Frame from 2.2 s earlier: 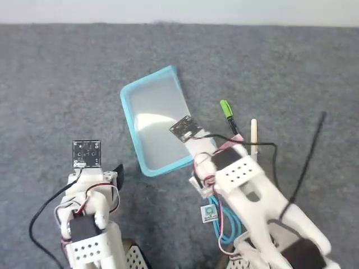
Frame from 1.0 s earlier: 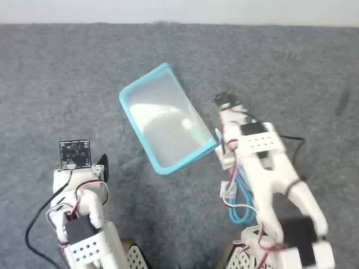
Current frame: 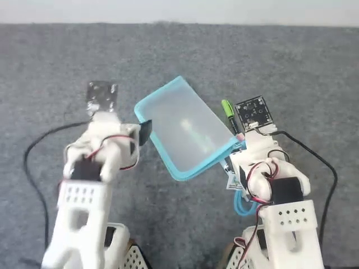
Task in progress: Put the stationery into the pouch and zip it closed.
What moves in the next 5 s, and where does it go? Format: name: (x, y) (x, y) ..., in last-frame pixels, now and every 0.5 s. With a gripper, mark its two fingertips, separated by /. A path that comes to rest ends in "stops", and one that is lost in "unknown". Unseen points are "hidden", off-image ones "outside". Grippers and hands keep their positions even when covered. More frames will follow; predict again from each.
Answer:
blue-trimmed mesh zipper pouch: (184, 128) (176, 122) (143, 120) (142, 127) (148, 138) (145, 135) (144, 132) (146, 132) (148, 131) (149, 132) (144, 134)
left gripper: (121, 119)/(151, 120) (150, 127)/(169, 139) (149, 129)/(169, 140) (108, 126)/(138, 134) (129, 136)/(161, 149) (146, 142)/(178, 161) (159, 146)/(191, 170) (156, 144)/(188, 167) (153, 142)/(186, 163) (156, 143)/(189, 166) (150, 143)/(184, 170)
right gripper: (246, 146)/(252, 143) (234, 141)/(240, 138) (194, 163)/(199, 158) (200, 168)/(205, 164) (203, 161)/(209, 157) (200, 154)/(206, 151) (198, 149)/(204, 145) (201, 150)/(207, 146) (205, 151)/(210, 147) (206, 154)/(211, 150) (192, 161)/(197, 156)

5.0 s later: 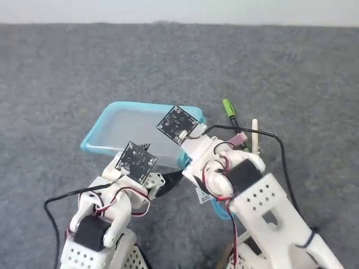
blue-trimmed mesh zipper pouch: (144, 134) (142, 130) (138, 128) (133, 114) (140, 110) (138, 105) (135, 103) (136, 101) (132, 104) (141, 100) (137, 96)
left gripper: (150, 143)/(184, 170) (151, 141)/(184, 167) (140, 135)/(177, 158) (130, 131)/(172, 149) (126, 130)/(168, 147) (113, 126)/(158, 135) (111, 127)/(155, 134) (119, 131)/(161, 139) (119, 128)/(161, 135) (118, 127)/(160, 138) (109, 125)/(148, 134)
right gripper: (192, 161)/(197, 156) (190, 160)/(195, 155) (188, 160)/(193, 155) (194, 162)/(199, 157) (192, 167)/(197, 162) (196, 162)/(202, 158) (206, 157)/(211, 153) (200, 165)/(205, 161) (195, 164)/(200, 160) (189, 171)/(194, 166) (191, 169)/(196, 164)

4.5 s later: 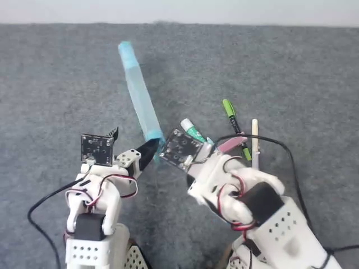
blue-trimmed mesh zipper pouch: (141, 100) (137, 96) (128, 94) (124, 94) (123, 94) (122, 93) (121, 92) (120, 93) (118, 94) (122, 99) (131, 109)
left gripper: (118, 127)/(160, 138) (109, 125)/(148, 134) (108, 125)/(128, 130) (108, 125)/(119, 129) (107, 125)/(118, 129) (106, 125)/(117, 129) (102, 126)/(111, 129) (101, 128)/(110, 129) (101, 129)/(107, 129) (101, 128)/(105, 128) (110, 130)/(125, 133)
right gripper: (189, 171)/(194, 166) (191, 169)/(196, 164) (178, 167)/(180, 155) (160, 166)/(164, 150) (145, 164)/(162, 142) (139, 164)/(167, 136) (133, 156)/(156, 135) (135, 155)/(151, 139) (145, 151)/(154, 141) (163, 140)/(168, 135) (181, 129)/(186, 125)

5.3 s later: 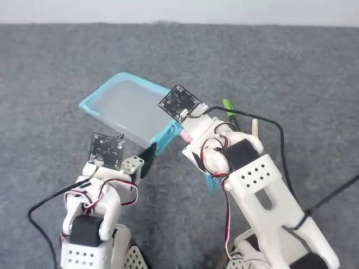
blue-trimmed mesh zipper pouch: (133, 112) (140, 115) (141, 118) (139, 120) (140, 118) (136, 114) (173, 117) (189, 118) (188, 119) (179, 118) (169, 115)
green and black marker: (237, 130) (237, 130) (237, 130) (237, 130) (237, 130) (237, 130) (240, 133) stops
left gripper: (123, 133)/(156, 142) (131, 131)/(161, 142) (131, 132)/(167, 145) (130, 129)/(165, 141) (136, 129)/(169, 143) (126, 124)/(160, 136) (119, 126)/(151, 132) (126, 128)/(150, 135) (133, 126)/(146, 135) (130, 124)/(139, 132) (125, 124)/(133, 131)
right gripper: (183, 131)/(188, 127) (187, 129)/(192, 124) (181, 133)/(187, 128) (178, 133)/(184, 129) (182, 126)/(188, 121) (184, 129)/(190, 125) (190, 150)/(195, 145) (179, 169)/(183, 163) (175, 179)/(179, 174) (173, 180)/(177, 175) (164, 177)/(169, 172)

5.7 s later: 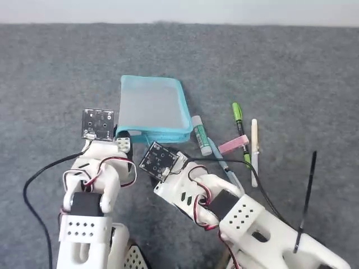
blue-trimmed mesh zipper pouch: (154, 110) (153, 112) (155, 113) (159, 112) (153, 110) (149, 109) (138, 109) (135, 110) (135, 110) (141, 109) (146, 108)
cream and lavender pen: (255, 152) (255, 152) (255, 152) (255, 152) (255, 152) (255, 152) (255, 152) (255, 153) (252, 154) hidden (247, 157)
left gripper: (117, 124)/(123, 128) (115, 125)/(122, 129) (119, 126)/(126, 130) (124, 126)/(131, 130) (114, 124)/(121, 127) (111, 123)/(118, 127) (99, 126)/(106, 129) (97, 127)/(103, 130) (97, 127)/(103, 130) (105, 127)/(111, 131) (113, 128)/(119, 132)
right gripper: (153, 173)/(157, 168) (151, 172)/(155, 167) (150, 172)/(155, 166) (171, 160)/(176, 155) (205, 143)/(210, 139) (204, 140)/(211, 136) (229, 142)/(242, 136) (242, 150)/(259, 145) (247, 154)/(258, 152) (248, 154)/(259, 150) (246, 151)/(264, 146)

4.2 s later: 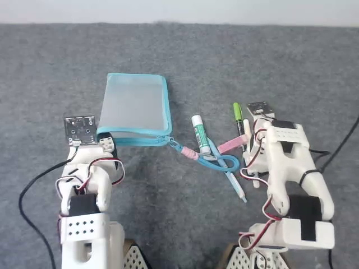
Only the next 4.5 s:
blue-trimmed mesh zipper pouch: (135, 110) (144, 108) (146, 108) (146, 108) (146, 108) (146, 108) (146, 108) (149, 108) (155, 108) (165, 110)
cream and lavender pen: (251, 154) hidden (247, 157) (247, 157) (248, 157) (225, 158) (197, 163) (182, 171) (188, 153) hidden
left gripper: (97, 127)/(103, 130) (111, 128)/(117, 132) (113, 128)/(119, 132) (113, 128)/(119, 132) (113, 128)/(119, 132) (113, 128)/(119, 132) (114, 128)/(120, 132) (117, 128)/(124, 132) (125, 129)/(132, 133) (138, 132)/(144, 136)
right gripper: (248, 156)/(256, 154) (247, 152)/(261, 147) (246, 150)/(265, 147) (243, 159)/(260, 156) (245, 161)/(254, 159) (223, 162)/(229, 159) (197, 167)/(202, 162) (184, 176)/(188, 171) (187, 153)/(192, 147) (178, 125)/(184, 121)

